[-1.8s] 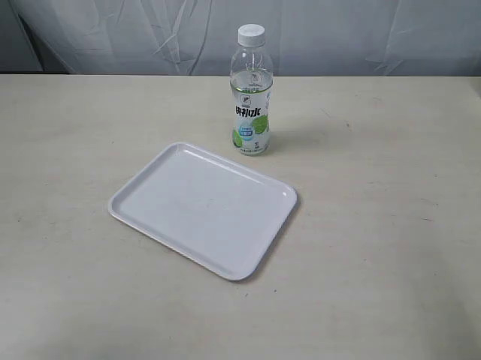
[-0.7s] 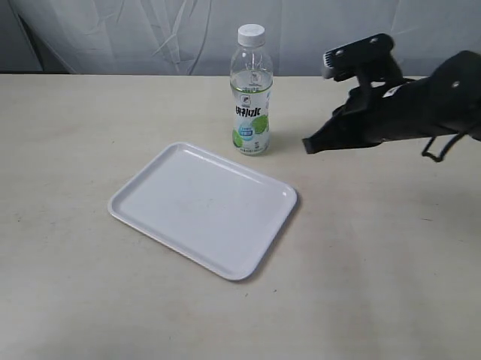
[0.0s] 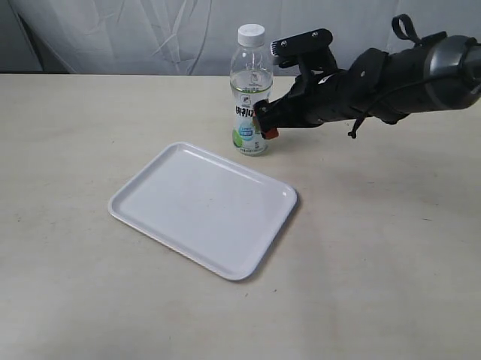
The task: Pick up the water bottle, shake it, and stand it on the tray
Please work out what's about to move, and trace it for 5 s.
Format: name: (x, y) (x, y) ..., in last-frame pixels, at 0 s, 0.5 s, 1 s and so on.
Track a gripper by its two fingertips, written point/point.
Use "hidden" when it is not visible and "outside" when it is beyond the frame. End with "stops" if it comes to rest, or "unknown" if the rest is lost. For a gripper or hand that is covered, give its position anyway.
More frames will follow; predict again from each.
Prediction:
clear water bottle with white cap: (251, 93) (251, 93) (251, 93) (251, 93) (251, 93) (251, 92) (257, 77) (249, 72) (227, 71) (215, 70) (230, 73)
robot's right gripper: (255, 123)/(307, 102) (228, 127)/(276, 99) (226, 128)/(273, 101) (230, 127)/(277, 100) (227, 111)/(275, 85) (230, 121)/(269, 100) (228, 117)/(258, 105) (220, 105)/(258, 91) (192, 108)/(237, 91) (192, 96)/(239, 85) (180, 118)/(223, 96)

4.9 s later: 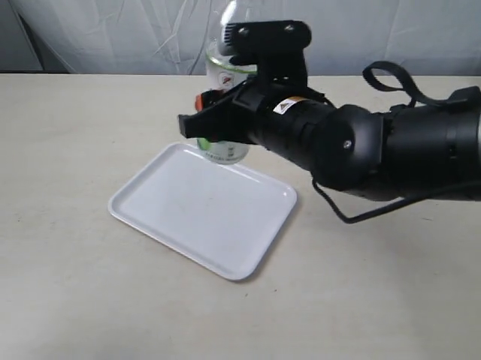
clear water bottle with white cap: (229, 75) (235, 63) (242, 52) (233, 71) (221, 99) (210, 126) (226, 106) (243, 87) (235, 92) (198, 128) (194, 137)
robot's right gripper: (196, 102)/(241, 92) (198, 121)/(239, 102) (207, 63)/(255, 46) (188, 76)/(236, 56) (183, 158)/(224, 136) (185, 176)/(225, 154) (196, 118)/(237, 97) (213, 96)/(256, 86) (206, 95)/(247, 78) (174, 158)/(205, 137) (177, 168)/(205, 144)

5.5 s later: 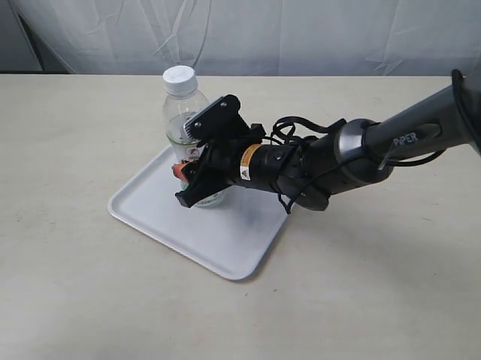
clear water bottle with white cap: (192, 139) (197, 137) (204, 131) (211, 132) stops
robot's right gripper: (176, 171)/(203, 146) (183, 171)/(212, 149) (192, 184)/(225, 158) (210, 202)/(242, 175) (229, 202)/(261, 175) (315, 170)/(316, 170) (377, 153)/(377, 153) (378, 143)/(379, 143) (436, 106)/(437, 106) outside outside

